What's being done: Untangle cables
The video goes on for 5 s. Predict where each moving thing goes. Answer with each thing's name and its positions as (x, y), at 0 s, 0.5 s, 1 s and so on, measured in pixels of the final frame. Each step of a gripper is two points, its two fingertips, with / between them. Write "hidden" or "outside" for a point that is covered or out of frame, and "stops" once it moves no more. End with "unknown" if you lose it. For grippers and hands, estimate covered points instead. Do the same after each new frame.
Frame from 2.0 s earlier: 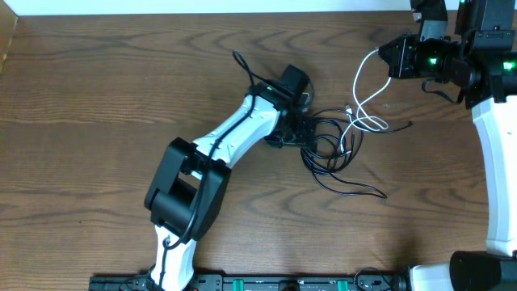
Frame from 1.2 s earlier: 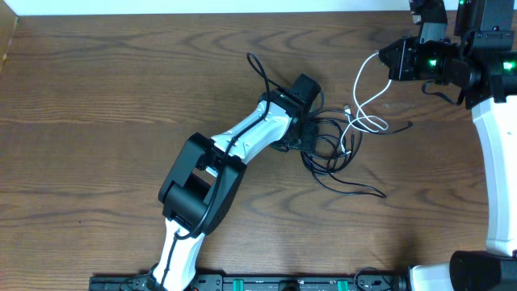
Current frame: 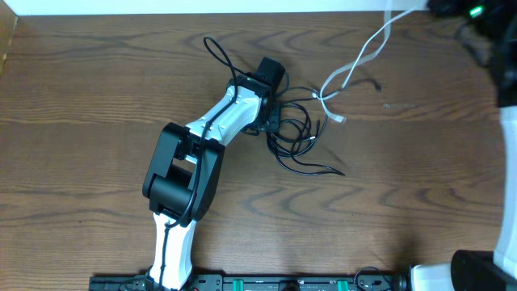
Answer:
white cable: (359, 63) (404, 58) (437, 55) (455, 59) (463, 69) (469, 84) (442, 72) (437, 84) (451, 90) (464, 97) (457, 100)
robot's left gripper: (251, 125)/(272, 126) (255, 127)/(276, 129) (255, 127)/(276, 129) (255, 128)/(276, 129) (255, 127)/(276, 129) (255, 127)/(276, 128) (255, 127)/(276, 128) (255, 127)/(276, 128) (255, 127)/(276, 128) (252, 130)/(275, 133) (290, 94)/(320, 102)
robot's right gripper: outside outside outside outside outside outside (462, 21)/(462, 21) (483, 55)/(483, 55) outside outside outside

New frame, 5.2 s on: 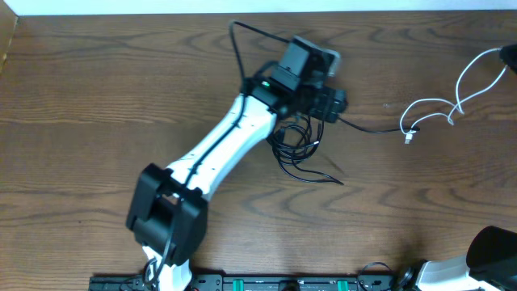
white cable: (452, 100) (449, 107) (447, 108) (447, 108) (448, 108) (448, 108) (446, 103) (422, 96) (393, 89) (372, 90) (376, 87)
black cable bundle: (302, 140) (302, 137) (302, 137) (302, 137) (302, 137) (302, 137) (301, 137) (290, 142) (280, 145) stops
robot's left gripper: (324, 96)/(352, 107) (378, 120)/(402, 137) (374, 116)/(396, 128) (378, 116)/(396, 131) (388, 124)/(400, 144) (389, 125)/(395, 134) (390, 126)/(390, 127) (339, 119)/(340, 119) (300, 90)/(302, 91) (306, 95)/(307, 96) (308, 103)/(309, 104)
robot's right gripper: (504, 52)/(504, 52) (499, 61)/(499, 61) (493, 65)/(493, 65) (493, 65)/(493, 65) (493, 66)/(493, 66) (493, 67)/(493, 67) (492, 67)/(492, 67) (492, 63)/(492, 63) (456, 61)/(456, 61) (405, 65)/(405, 65) (399, 60)/(399, 60)

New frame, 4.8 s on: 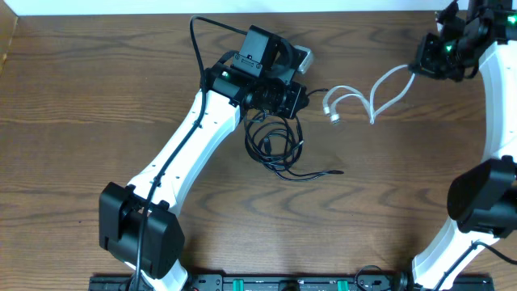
white cable: (368, 96) (388, 73) hidden hidden hidden (501, 38) (500, 42) stops
robot's left gripper: (307, 102)/(308, 103) (301, 100)/(302, 101) (294, 103)/(322, 116) (293, 103)/(323, 117) (292, 103)/(323, 118) (292, 103)/(323, 118) (288, 100)/(319, 115) (227, 104)/(267, 110) (157, 127)/(196, 116) (139, 129)/(178, 115) (139, 129)/(177, 115)
robot's right gripper: (408, 65)/(408, 65) (408, 43)/(408, 43) outside outside outside outside outside (472, 21)/(500, 46) (348, 75)/(380, 72) (296, 140)/(319, 128) (278, 154)/(293, 151)

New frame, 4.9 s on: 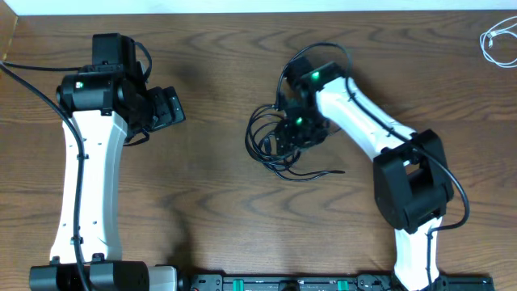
black cable bundle: (283, 144) (283, 145) (280, 148) (277, 149) (277, 149) (277, 149) (277, 149) (277, 150) (279, 148) (292, 129) (303, 117)
robot's left gripper: (139, 129)/(178, 115) (139, 129)/(178, 115) (139, 129)/(177, 115) (139, 128)/(177, 114) (140, 124)/(179, 110) (143, 124)/(181, 110) (143, 124)/(181, 110) (143, 124)/(181, 110) (143, 124)/(181, 110) (143, 124)/(181, 110) (156, 117)/(193, 108)
robot's right gripper: (279, 154)/(296, 150) (283, 159)/(293, 159) (291, 161)/(291, 161) (288, 132)/(288, 132) (315, 84)/(320, 84) (288, 133)/(296, 131) (282, 144)/(288, 142) (284, 146)/(286, 146) (283, 132)/(283, 132) (307, 52)/(307, 52) (325, 11)/(325, 11)

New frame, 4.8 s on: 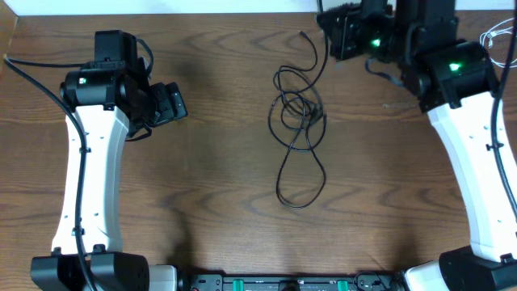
black cable bundle: (300, 117) (307, 117) (322, 117) (343, 117) (345, 118) (345, 118) (347, 118) stops
robot's left gripper: (143, 123)/(181, 110) (183, 105)/(218, 101) (226, 95)/(260, 100) (287, 96)/(318, 102) (319, 99)/(349, 103) (329, 93)/(356, 97) (355, 76)/(375, 87) (359, 54)/(377, 65) (381, 49)/(397, 66) (390, 40)/(398, 50) (390, 45)/(391, 46)
robot's right gripper: (319, 18)/(319, 18) outside outside outside outside outside outside (456, 2)/(456, 2) (455, 4)/(455, 4) (454, 6)/(454, 6) (454, 10)/(454, 10)

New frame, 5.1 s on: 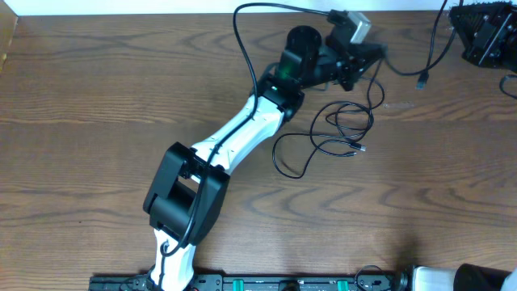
black cable bundle: (350, 118) (347, 117) (347, 116) (347, 117) (343, 119) (339, 119) (332, 113) (318, 112) (280, 124) (272, 121) (273, 116)
robot's left gripper: (381, 49)/(382, 50) (331, 79)/(332, 79) (337, 56)/(346, 51) (344, 64)/(351, 55) (344, 74)/(351, 63) (349, 78)/(353, 71) (331, 81)/(332, 80) (287, 58)/(288, 57) (259, 43)/(260, 43) (259, 9)/(261, 10) (269, 9)/(270, 10)
robot's right gripper: (452, 13)/(452, 13) (437, 17)/(437, 17) (428, 20)/(428, 20) (428, 23)/(428, 23) (426, 23)/(426, 23) (398, 23)/(398, 23) (402, 28)/(402, 28) (414, 34)/(414, 34) (392, 51)/(393, 52) (363, 58)/(388, 61) (301, 70)/(322, 62)

